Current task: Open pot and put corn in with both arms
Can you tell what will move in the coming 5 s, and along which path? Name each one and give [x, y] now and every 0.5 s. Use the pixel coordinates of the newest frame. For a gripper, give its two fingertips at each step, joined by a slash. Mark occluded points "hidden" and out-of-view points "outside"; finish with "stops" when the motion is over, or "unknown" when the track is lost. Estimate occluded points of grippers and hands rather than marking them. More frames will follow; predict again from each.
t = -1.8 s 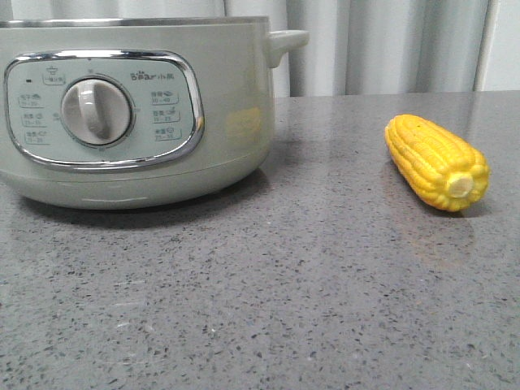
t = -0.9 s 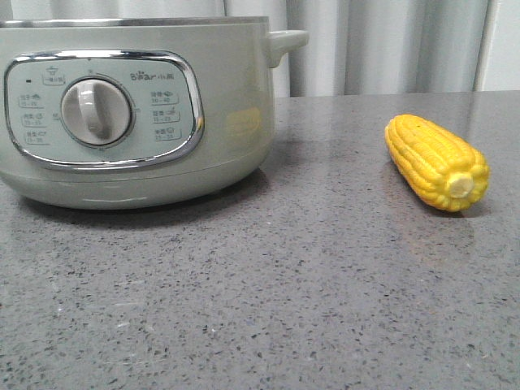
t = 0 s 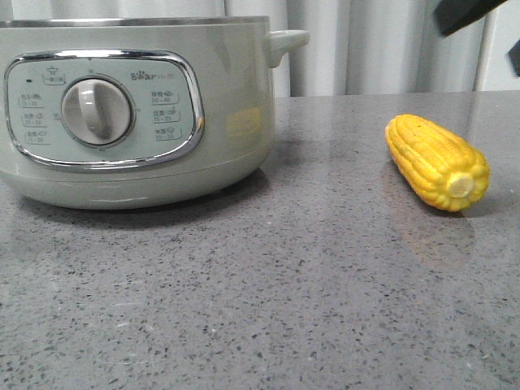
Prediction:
right gripper: [440, 29]/[514, 68] [401, 149]/[461, 154] outside outside outside outside outside outside outside outside outside

